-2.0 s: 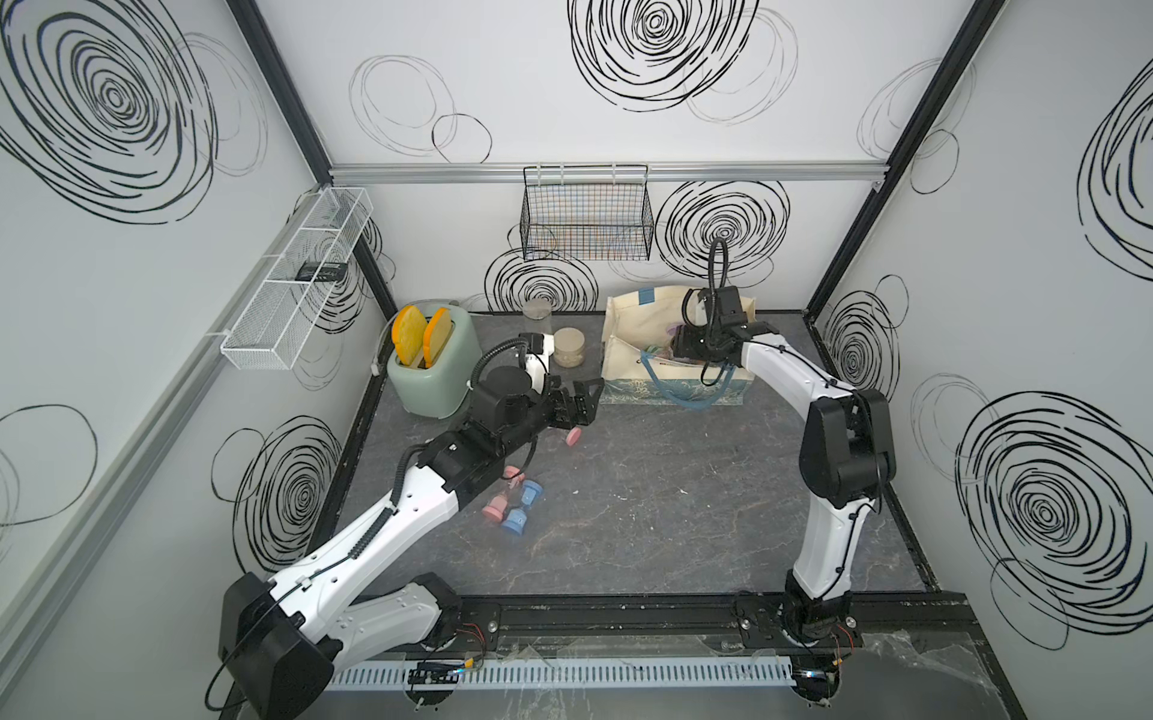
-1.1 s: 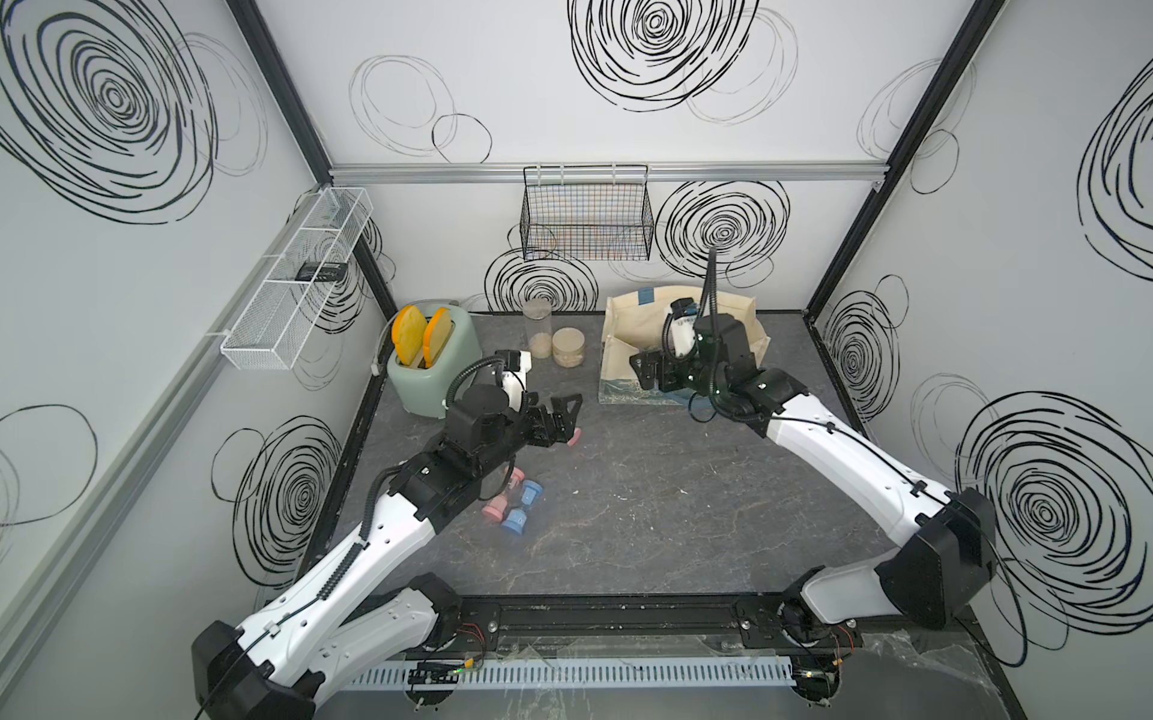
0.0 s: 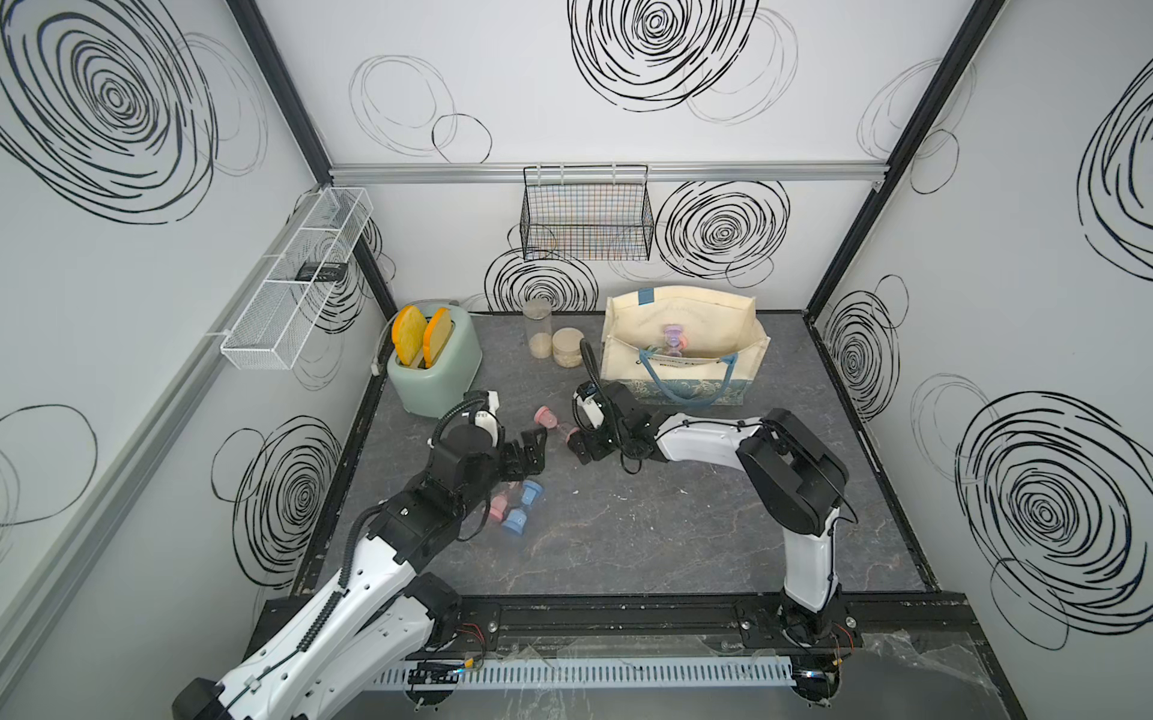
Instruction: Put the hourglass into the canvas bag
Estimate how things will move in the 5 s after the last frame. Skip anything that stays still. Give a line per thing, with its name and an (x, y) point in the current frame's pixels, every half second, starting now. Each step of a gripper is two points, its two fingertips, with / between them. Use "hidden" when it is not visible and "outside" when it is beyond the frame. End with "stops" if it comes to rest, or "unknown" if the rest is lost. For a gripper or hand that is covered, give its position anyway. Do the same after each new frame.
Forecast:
large pink hourglass: (560, 427) (560, 427) (560, 427) (560, 422) (565, 395) (615, 335) (685, 319) (682, 330) (685, 341) (690, 344) hidden
left gripper: (546, 430)/(542, 463) (542, 428)/(538, 461) (541, 428)/(537, 461) (540, 427)/(537, 460) (539, 419)/(536, 453) (545, 403)/(540, 437) (568, 401)/(559, 436) (588, 405)/(579, 437) (588, 405)/(579, 437) (581, 409)/(572, 441) (564, 437)/(556, 469)
right gripper: (571, 432)/(582, 457) (565, 426)/(570, 451) (564, 425)/(564, 445) (564, 420)/(564, 440) (568, 396)/(568, 416) (615, 344)/(615, 362) (683, 325)/(680, 343) (680, 334)/(675, 352) (678, 333)/(674, 355) (665, 332)/(671, 358) (619, 399)/(639, 428)

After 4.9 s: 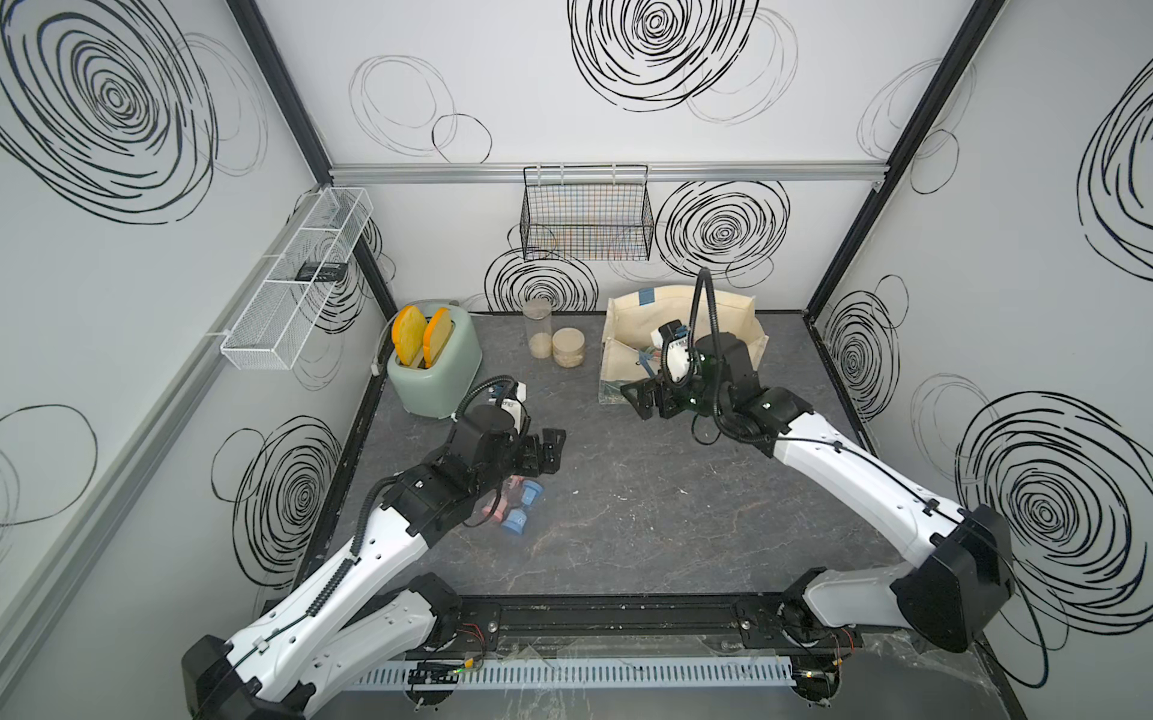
blue hourglass: (522, 506) (522, 506) (522, 506) (521, 509) (521, 511) (531, 507) (552, 469) (599, 393) (656, 328) (674, 310) hidden
left gripper: (566, 432)/(557, 464) (556, 467)/(553, 497) (555, 479)/(553, 508) (528, 497)/(551, 508) (524, 499)/(550, 509) (529, 496)/(552, 504) (557, 451)/(568, 471) (612, 379)/(609, 410) (668, 320)/(659, 355) (686, 302)/(683, 335) (685, 317)/(676, 342)
right gripper: (622, 387)/(640, 416) (608, 465)/(636, 492) (605, 484)/(636, 511) (603, 486)/(634, 513) (603, 488)/(632, 513) (607, 480)/(636, 505) (632, 455)/(656, 484) (666, 410)/(685, 440) (685, 374)/(699, 405) (695, 369)/(706, 398) (694, 369)/(704, 398)

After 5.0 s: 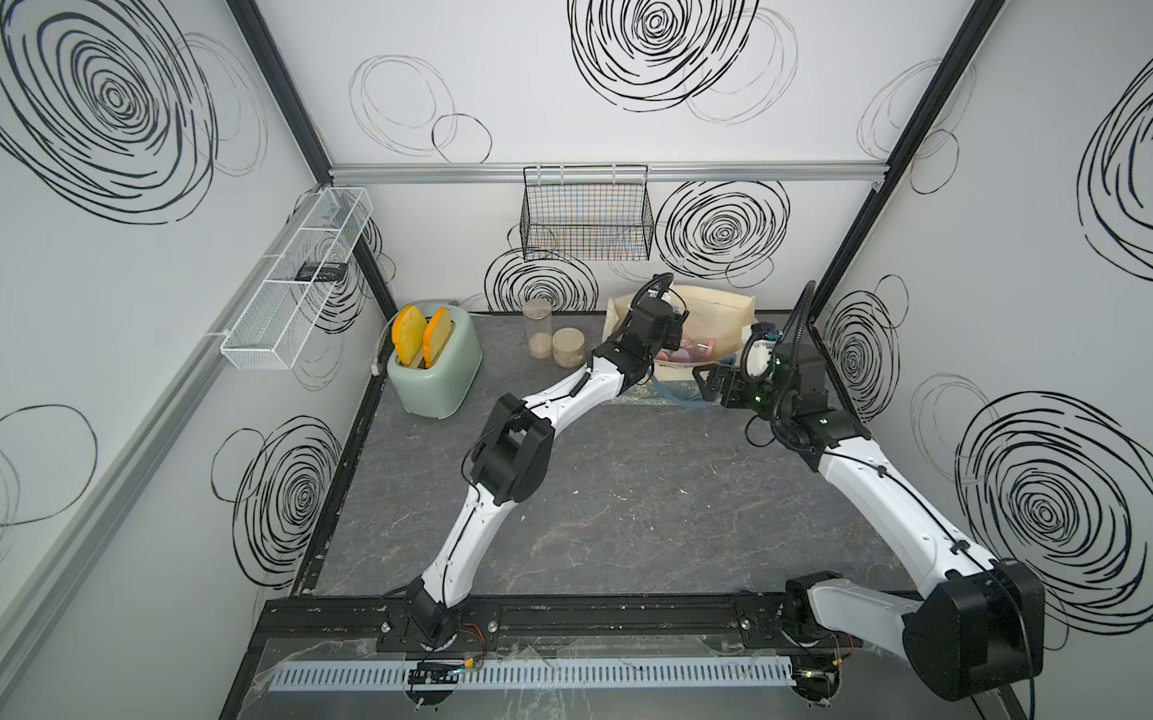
small pink hourglass: hidden hidden (503, 493) (503, 493) (503, 493) (503, 497) (504, 499) (512, 495) (517, 484) (549, 428) (612, 347)
left gripper: (685, 317)/(676, 342) (688, 309)/(681, 339) (662, 318)/(655, 352) (601, 381)/(601, 409) (533, 457)/(551, 467) (512, 482)/(536, 490) (506, 488)/(530, 495) (510, 486)/(530, 491) (515, 475)/(535, 482) (558, 411)/(564, 437) (626, 342)/(622, 377)
right gripper: (694, 369)/(704, 398) (687, 372)/(700, 402) (661, 389)/(681, 419) (631, 429)/(658, 459) (611, 472)/(641, 499) (606, 483)/(635, 510) (605, 484)/(634, 511) (605, 484)/(634, 509) (612, 472)/(640, 499) (642, 440)/(665, 471) (680, 409)/(697, 442)

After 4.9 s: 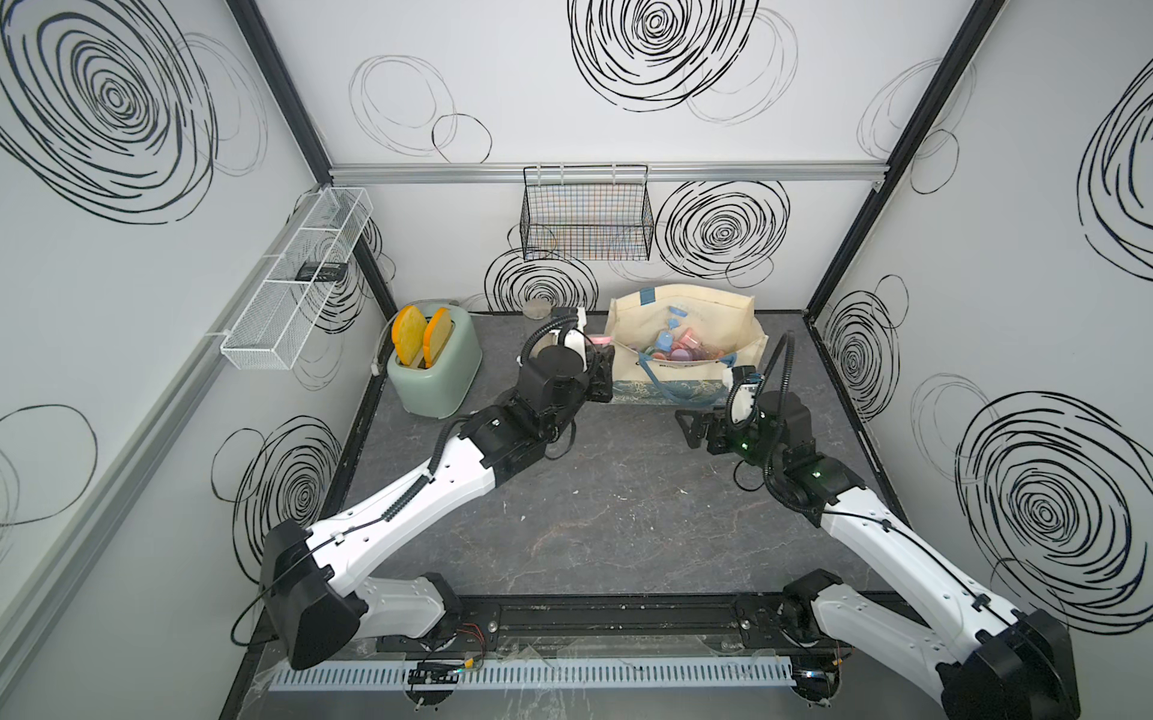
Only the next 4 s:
small pink hourglass: (598, 356) (665, 311) hidden hidden hidden (650, 337) stops
left gripper: (612, 351)/(609, 387) (679, 304)/(676, 338) (680, 313)/(672, 342) (679, 319)/(669, 346) (685, 302)/(678, 333) (658, 272)/(656, 310) (530, 350)/(564, 363) (418, 437)/(485, 420) (418, 436)/(481, 418)
right gripper: (676, 414)/(694, 446) (697, 391)/(710, 423) (694, 391)/(708, 423) (693, 391)/(706, 423) (701, 386)/(712, 419) (730, 379)/(733, 410) (754, 395)/(748, 424) (761, 414)/(751, 442) (740, 412)/(737, 445)

